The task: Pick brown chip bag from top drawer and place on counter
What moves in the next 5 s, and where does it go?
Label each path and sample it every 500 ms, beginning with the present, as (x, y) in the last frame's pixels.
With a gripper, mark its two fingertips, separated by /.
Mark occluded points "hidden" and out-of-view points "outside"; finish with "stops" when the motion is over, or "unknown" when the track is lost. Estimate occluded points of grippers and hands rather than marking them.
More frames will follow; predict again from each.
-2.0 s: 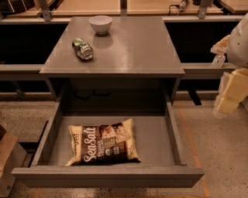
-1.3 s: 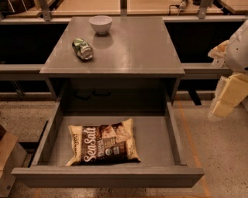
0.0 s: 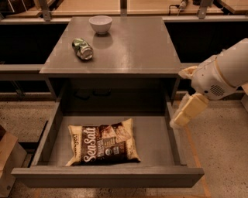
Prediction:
robot gripper: (173, 125)/(179, 73) (154, 132)/(161, 84) (134, 137)/(145, 93) (128, 142)/(139, 99) (121, 146)/(133, 105) (111, 150)/(124, 111) (103, 151)/(117, 115) (98, 149)/(112, 118) (97, 141)/(106, 123) (100, 132)/(102, 127) (101, 132)/(102, 130)

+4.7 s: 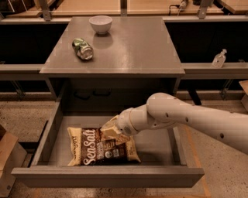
brown chip bag: (103, 146) (103, 146) (103, 146) (103, 146) (103, 146) (103, 146) (103, 147) (100, 147) (96, 147) (94, 145) (94, 135)
robot gripper: (101, 131)/(102, 128) (100, 133)/(102, 131) (100, 132)/(102, 130) (101, 129)/(102, 126) (100, 133)/(108, 116) (99, 143)/(115, 109) (101, 156)/(117, 117) (102, 164)/(117, 127) (100, 158)/(112, 131) (100, 148)/(108, 133) (102, 138)/(109, 127)

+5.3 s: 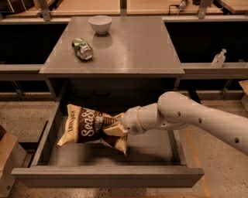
brown chip bag: (95, 127) (102, 107) (107, 84) (112, 61) (117, 44) (121, 30) (126, 16) (131, 17) (133, 32) (133, 46) (133, 46)
robot gripper: (103, 131)/(110, 121) (110, 111)/(117, 103) (117, 89)/(123, 80) (122, 66)/(129, 56) (127, 49)/(134, 39) (130, 35)/(137, 25) (134, 20)/(141, 10) (138, 21)/(144, 12) (137, 25)/(145, 12) (135, 30)/(147, 8) (134, 38)/(156, 1)

